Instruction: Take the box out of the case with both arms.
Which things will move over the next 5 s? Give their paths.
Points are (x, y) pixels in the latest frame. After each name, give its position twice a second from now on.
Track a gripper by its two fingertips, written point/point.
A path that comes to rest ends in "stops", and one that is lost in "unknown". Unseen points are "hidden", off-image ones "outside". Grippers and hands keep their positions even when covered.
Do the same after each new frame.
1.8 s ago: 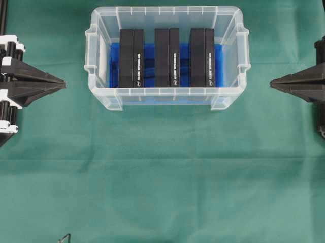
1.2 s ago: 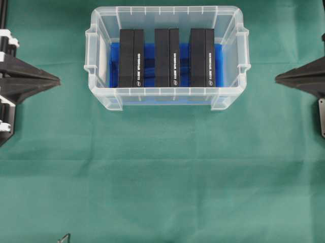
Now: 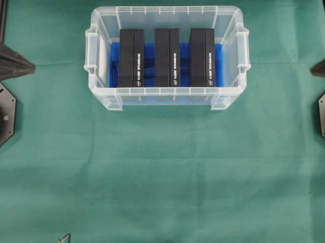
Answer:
robot's left gripper: (34, 67)/(34, 71) (2, 82)/(3, 85) outside outside outside outside outside outside/(8, 39) outside/(20, 38) outside/(25, 34) (11, 30)/(55, 30)
robot's right gripper: (317, 78)/(317, 77) outside outside outside outside outside outside (323, 17)/outside (324, 14)/outside (324, 13)/outside (293, 16)/outside

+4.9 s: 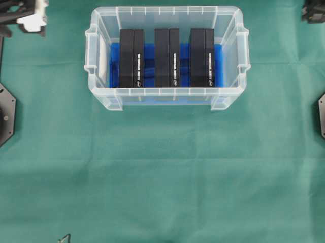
robot's left gripper: (4, 31)/(48, 30) (40, 28)/(84, 30) (75, 29)/(119, 33) (89, 26)/(133, 31) (97, 27)/(141, 32) (101, 28)/(144, 33) (103, 28)/(146, 33) (103, 28)/(146, 33) (104, 28)/(147, 33) (104, 28)/(147, 33) (105, 32)/(147, 38)
robot's right gripper: (301, 14)/outside (251, 22)/(292, 23) (212, 23)/(253, 21) (196, 26)/(238, 23) (188, 27)/(229, 24) (188, 27)/(229, 24) (188, 27)/(229, 23) (188, 27)/(229, 23) (188, 27)/(229, 23) (188, 27)/(229, 23) (186, 37)/(227, 32)

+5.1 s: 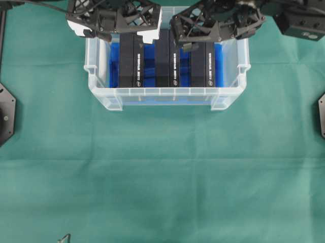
black camera box: (132, 59) (132, 59) (132, 59) (133, 59) (132, 59) (131, 59) (128, 59) (127, 55) (123, 49) (120, 45) (118, 44)
black camera box: (202, 59) (202, 59) (200, 59) (198, 59) (202, 59) (203, 59) (202, 57) (204, 49) (208, 38) (216, 30) (220, 26)
robot's left gripper: (106, 37)/(147, 42) (108, 49)/(146, 54) (114, 56)/(149, 62) (113, 61)/(148, 65) (114, 64)/(140, 67) (114, 65)/(140, 69) (113, 63)/(139, 67) (116, 49)/(144, 52) (105, 34)/(137, 37) (100, 26)/(134, 29) (99, 23)/(134, 26)
robot's right gripper: (184, 41)/(223, 37) (187, 52)/(224, 48) (188, 60)/(223, 56) (185, 65)/(219, 61) (191, 66)/(216, 64) (191, 65)/(216, 64) (188, 61)/(214, 61) (191, 40)/(219, 40) (193, 22)/(223, 23) (201, 9)/(235, 9) (205, 3)/(240, 4)

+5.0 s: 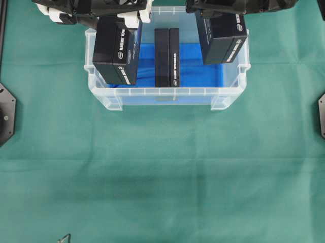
black camera box: (118, 44) (118, 44) (118, 44) (118, 44) (118, 43) (117, 43) (120, 65) (119, 120) (111, 159) (110, 162) (109, 163)
black camera box: (220, 26) (220, 26) (220, 26) (220, 26) (221, 26) (221, 26) (222, 55) (228, 112) (227, 149) (230, 151) (230, 151)
robot's left gripper: (99, 23)/(134, 26) (99, 23)/(134, 26) (99, 23)/(134, 26) (99, 22)/(134, 26) (99, 22)/(134, 26) (99, 22)/(134, 25) (102, 47)/(138, 51) (98, 114)/(136, 118) (88, 160)/(126, 164) (86, 164)/(124, 169) (86, 164)/(124, 168)
robot's right gripper: (205, 3)/(240, 4) (205, 3)/(240, 4) (205, 3)/(240, 3) (205, 3)/(240, 4) (205, 2)/(240, 3) (206, 3)/(241, 4) (206, 38)/(242, 38) (215, 105)/(252, 104) (219, 145)/(256, 143) (219, 149)/(257, 147) (221, 148)/(259, 146)

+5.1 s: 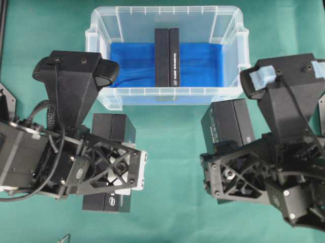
black camera box: (109, 163) (109, 163) (114, 158) (118, 156) (122, 156) (128, 161) (129, 165) (131, 167) stops
black camera box: (231, 151) (231, 151) (224, 151) (217, 154) (210, 161) (209, 157) (209, 158) (207, 161) stops
robot's left gripper: (86, 164)/(124, 168) (86, 164)/(124, 168) (91, 159)/(128, 163) (103, 157)/(135, 159) (104, 160)/(133, 161) (112, 165)/(139, 166) (115, 168)/(142, 168) (110, 168)/(146, 168) (113, 169)/(150, 170) (93, 155)/(136, 158) (88, 149)/(134, 153)
robot's right gripper: (221, 148)/(259, 146) (221, 148)/(259, 146) (220, 145)/(258, 143) (202, 155)/(234, 154) (201, 158)/(228, 159) (201, 154)/(228, 155) (201, 154)/(228, 155) (197, 153)/(232, 155) (195, 153)/(231, 155) (205, 140)/(245, 140) (207, 133)/(250, 132)

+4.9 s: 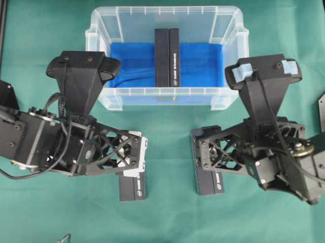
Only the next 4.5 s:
robot's left gripper: (88, 149)/(134, 153) (85, 150)/(131, 155) (47, 143)/(92, 147) (10, 136)/(54, 140) (4, 133)/(49, 137) (3, 116)/(48, 119) (1, 75)/(45, 78) outside/(42, 53) outside/(42, 53) unknown
robot's right gripper: (208, 133)/(250, 132) (210, 135)/(253, 132) (247, 132)/(290, 129) (274, 125)/(318, 122) (284, 119)/outside (285, 101)/outside (289, 62)/outside (287, 35)/outside (283, 36)/outside unknown

